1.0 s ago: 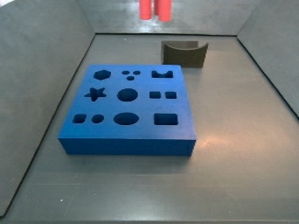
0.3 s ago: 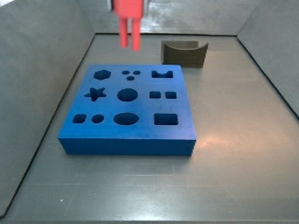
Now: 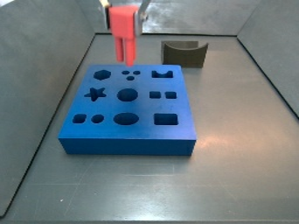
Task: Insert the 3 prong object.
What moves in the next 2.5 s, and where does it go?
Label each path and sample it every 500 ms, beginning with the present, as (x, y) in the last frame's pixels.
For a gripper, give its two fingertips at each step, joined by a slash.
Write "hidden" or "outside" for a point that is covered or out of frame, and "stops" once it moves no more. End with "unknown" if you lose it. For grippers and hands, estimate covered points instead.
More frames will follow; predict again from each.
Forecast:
red three-prong peg: (125, 32) (125, 41) (126, 46) (127, 51) (128, 62) (127, 72)
robot gripper: (109, 30)/(137, 36) (113, 37)/(134, 46) (115, 42)/(134, 51) (117, 46)/(136, 56) (118, 56)/(137, 66) (117, 66)/(136, 76)

